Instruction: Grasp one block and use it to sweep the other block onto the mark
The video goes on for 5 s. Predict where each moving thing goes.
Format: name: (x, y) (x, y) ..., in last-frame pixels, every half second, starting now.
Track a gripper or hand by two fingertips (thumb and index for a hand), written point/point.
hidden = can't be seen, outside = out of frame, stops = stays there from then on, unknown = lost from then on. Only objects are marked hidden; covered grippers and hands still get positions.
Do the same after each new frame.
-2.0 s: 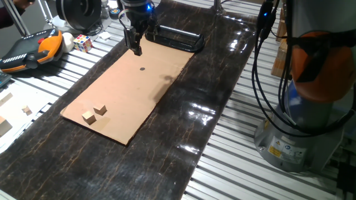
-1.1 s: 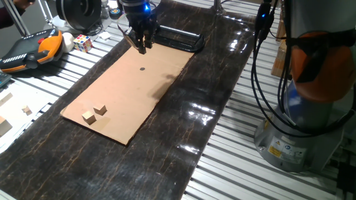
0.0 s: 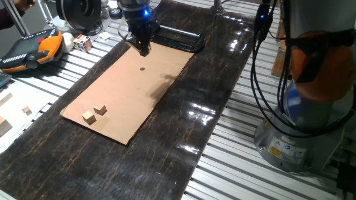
human hand: (31, 6)/(34, 2) (29, 11)/(35, 6) (28, 13)/(34, 9) (28, 15)/(33, 11) (27, 17)/(32, 13) (26, 18)/(32, 14) (26, 17)/(32, 14) (30, 13)/(36, 9) (36, 4)/(41, 1) (36, 3)/(41, 1) (30, 7)/(36, 3)
gripper: (144, 56)/(144, 56) (142, 67)/(142, 67) (140, 74)/(140, 74) (137, 78)/(138, 78) (133, 80)/(133, 80) (130, 84)/(130, 84) (129, 85)/(129, 85) (129, 85)/(129, 85) (129, 85)/(129, 85) (126, 87)/(126, 87) (114, 93)/(114, 93)

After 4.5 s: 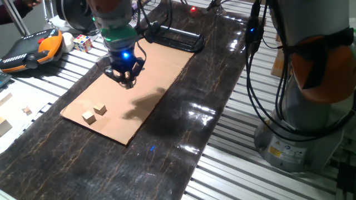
human hand: (36, 3)/(41, 1) (30, 7)/(36, 3) (24, 11)/(31, 6) (19, 11)/(25, 5) (14, 11)/(19, 5) (11, 18)/(13, 11) (10, 19)/(12, 14) (12, 17)/(15, 12) (16, 14)/(18, 7) stops
gripper: (128, 86)/(128, 86) (116, 91)/(116, 91) (106, 100)/(106, 100) (101, 105)/(101, 105) (100, 107)/(100, 107) (97, 109)/(97, 109) (96, 110)/(96, 110) (96, 110)/(96, 110) (95, 111)/(97, 111) (94, 111)/(94, 111) (89, 109)/(89, 109)

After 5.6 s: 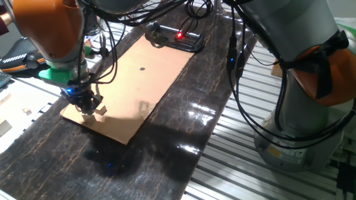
gripper: (86, 110)/(88, 110) (80, 107)/(91, 113) (77, 104)/(94, 117) (80, 106)/(93, 120) (81, 106)/(92, 121) (81, 108)/(94, 120) (81, 109)/(94, 121) (83, 112)/(93, 120) (86, 115)/(92, 119) stops

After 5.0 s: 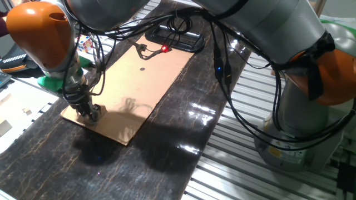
gripper: (86, 115)/(93, 119) (87, 116)/(94, 119) (87, 116)/(94, 119) (88, 116)/(95, 119) (88, 116)/(95, 119) (89, 116)/(96, 119) (90, 116)/(97, 119) (90, 115)/(97, 119) (91, 115)/(98, 118) (92, 114)/(99, 117) (93, 113)/(100, 116)

